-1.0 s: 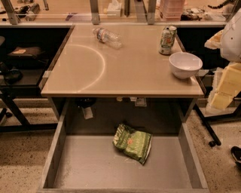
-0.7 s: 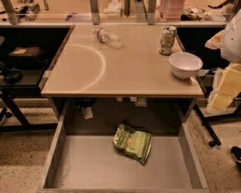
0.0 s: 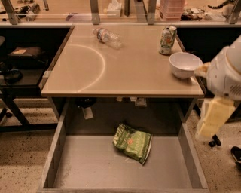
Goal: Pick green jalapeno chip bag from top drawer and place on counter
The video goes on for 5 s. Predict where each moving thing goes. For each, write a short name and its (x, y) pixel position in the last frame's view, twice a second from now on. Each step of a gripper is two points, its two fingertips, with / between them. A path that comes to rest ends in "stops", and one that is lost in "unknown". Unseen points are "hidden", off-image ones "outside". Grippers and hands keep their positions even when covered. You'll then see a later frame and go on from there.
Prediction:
robot gripper: (195, 72)/(201, 138) (183, 100)/(186, 164) (174, 114)/(175, 175) (167, 119)/(163, 174) (154, 120)/(145, 170) (144, 122)/(135, 170) (139, 125)/(130, 172) (137, 128)/(129, 169) (134, 131)/(128, 167) (132, 133)/(128, 156) (133, 133)/(130, 149)

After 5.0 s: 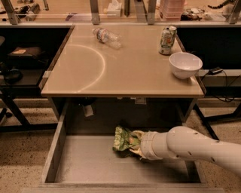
green jalapeno chip bag: (131, 142) (131, 141) (132, 132) (140, 114) (143, 104) (133, 84) (124, 67) (119, 59) (119, 60) stops
robot gripper: (133, 133)/(130, 149) (133, 134)/(132, 147) (133, 128)/(133, 139) (141, 110)/(142, 123) (145, 98)/(146, 112) (135, 77)/(137, 91) (125, 61)/(128, 73) (120, 53)/(122, 63) (121, 54)/(121, 63) (123, 52)/(120, 65) (124, 50)/(119, 67)

